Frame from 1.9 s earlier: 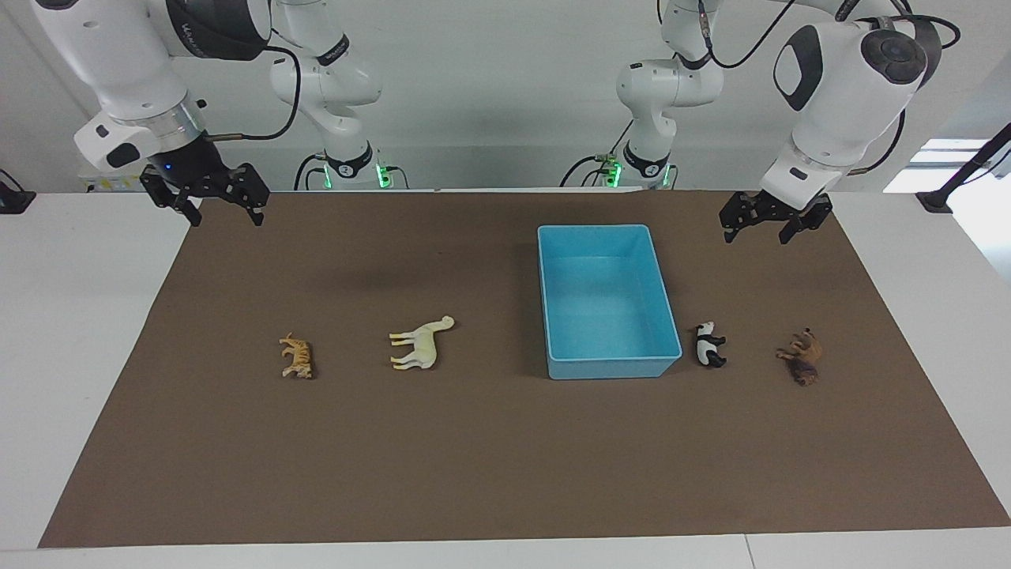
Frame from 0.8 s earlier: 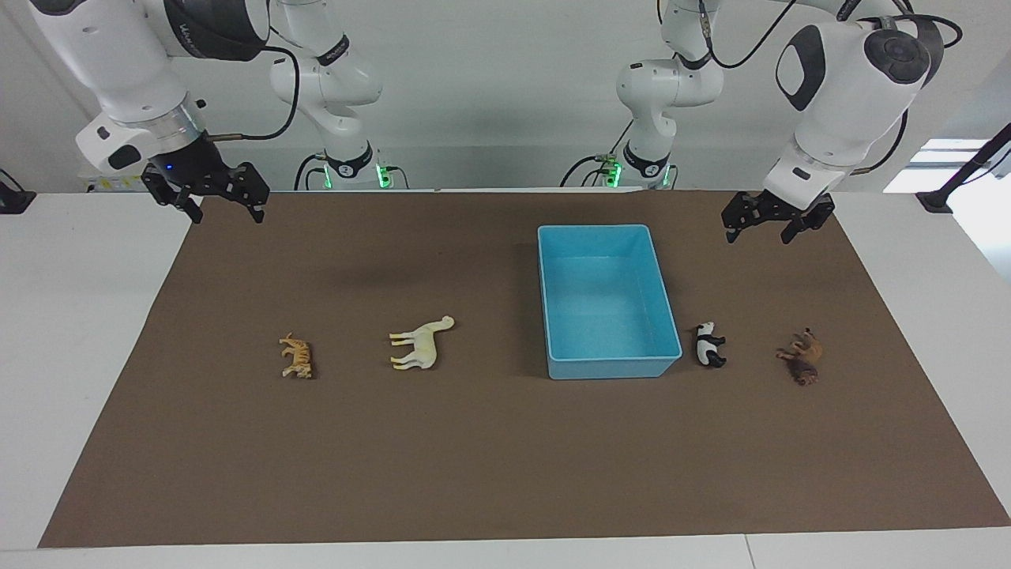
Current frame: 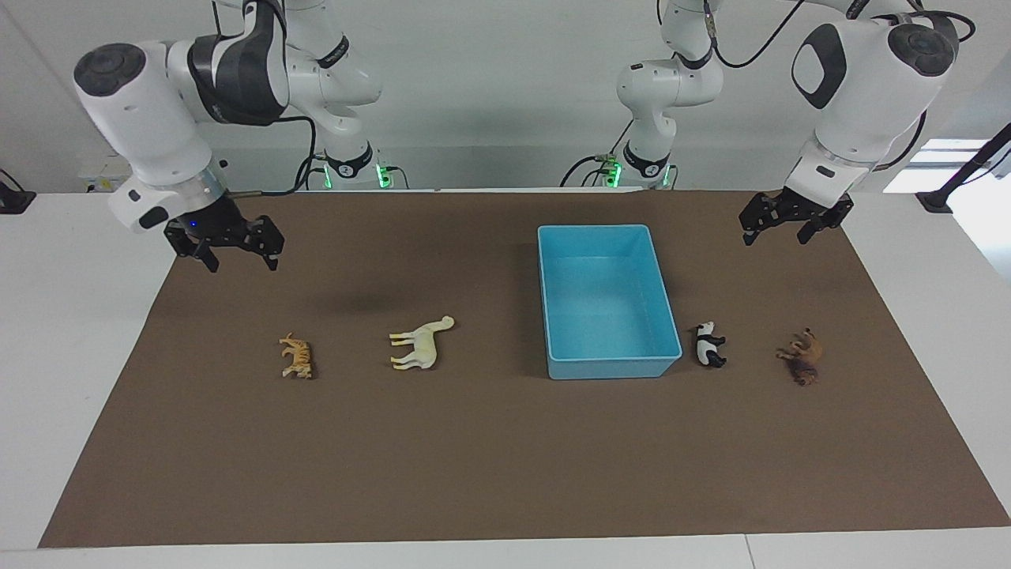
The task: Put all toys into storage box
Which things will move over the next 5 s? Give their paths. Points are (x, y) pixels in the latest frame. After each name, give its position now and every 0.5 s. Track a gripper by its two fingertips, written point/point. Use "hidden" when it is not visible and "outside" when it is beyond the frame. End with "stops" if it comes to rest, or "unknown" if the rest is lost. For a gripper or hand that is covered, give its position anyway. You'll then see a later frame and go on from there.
orange toy tiger: (297, 357) (297, 357) (297, 357) (297, 357) (297, 359) (297, 360) (300, 362) (299, 368) (323, 353) (451, 289) (552, 263)
toy panda: (709, 345) (709, 345) (709, 345) (709, 345) (711, 346) (726, 343) (692, 313) (605, 308) (576, 302) (559, 303) (559, 303)
robot's left gripper: (752, 247)/(803, 245) (740, 303)/(786, 300) (712, 335)/(755, 333) (692, 339)/(733, 339) (699, 344)/(724, 343) (711, 339)/(736, 336) (673, 304)/(698, 297) (600, 285)/(632, 276) (643, 285)/(686, 274) (772, 304)/(818, 299) (786, 353)/(831, 347)
robot's right gripper: (227, 290)/(281, 288) (255, 323)/(305, 321) (265, 340)/(313, 337) (276, 360)/(322, 355) (276, 364)/(321, 360) (277, 364)/(322, 360) (290, 366)/(315, 364) (296, 367)/(311, 365) (292, 348)/(310, 346) (459, 285)/(477, 283) (571, 246)/(587, 243)

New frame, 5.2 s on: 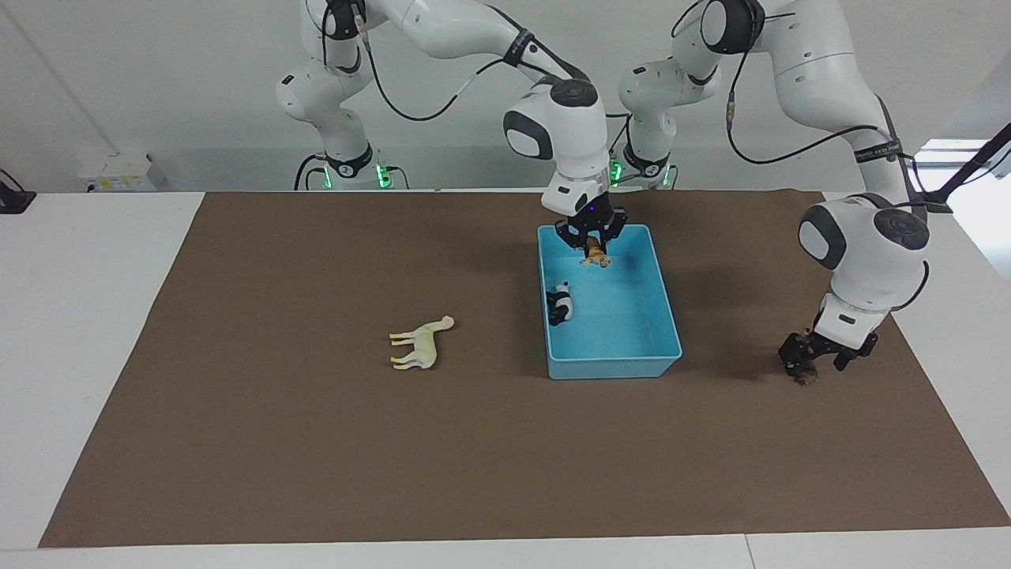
orange toy tiger: (596, 251) (585, 284) (611, 283) stops
cream toy llama: (420, 343) (420, 343) (420, 343) (420, 343) (420, 343) (420, 343) (420, 343) (418, 350) (432, 341) (509, 298) (584, 276)
brown toy lion: (801, 356) (801, 356) (801, 356) (803, 349) (792, 321) (718, 285) (624, 286) (605, 297) (599, 305) stops
robot's left gripper: (793, 372)/(838, 366) (798, 383)/(841, 376) (787, 379)/(826, 374) (797, 380)/(816, 377) (787, 356)/(806, 351) (690, 311)/(705, 301) (616, 315)/(636, 301) (649, 291)/(684, 272) (706, 254)/(753, 248) (706, 235)/(755, 233) (713, 235)/(762, 235)
robot's right gripper: (588, 258)/(602, 255) (571, 272)/(599, 270) (509, 284)/(557, 290) (421, 326)/(468, 334) (391, 339)/(436, 344) (395, 349)/(439, 348) (395, 353)/(439, 351) (403, 363)/(439, 361) (411, 358)/(434, 356) (532, 279)/(558, 276) (581, 280)/(606, 276)

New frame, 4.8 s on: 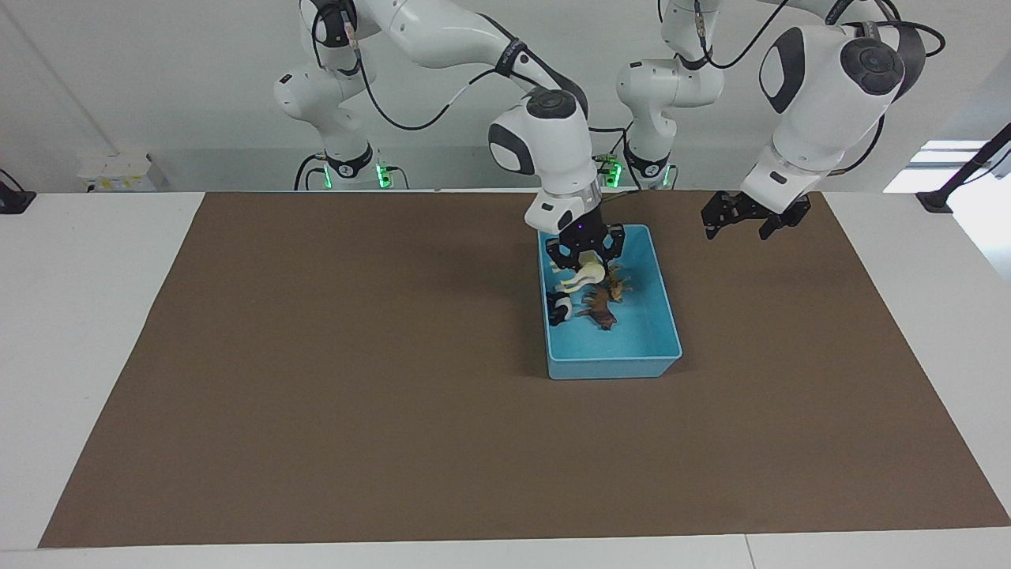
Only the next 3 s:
robot's right gripper: (581, 279)/(605, 274) (575, 270)/(620, 266) (495, 286)/(544, 288) (324, 328)/(378, 324) (259, 291)/(314, 288) (237, 240)/(294, 238) (221, 228)/(278, 225)

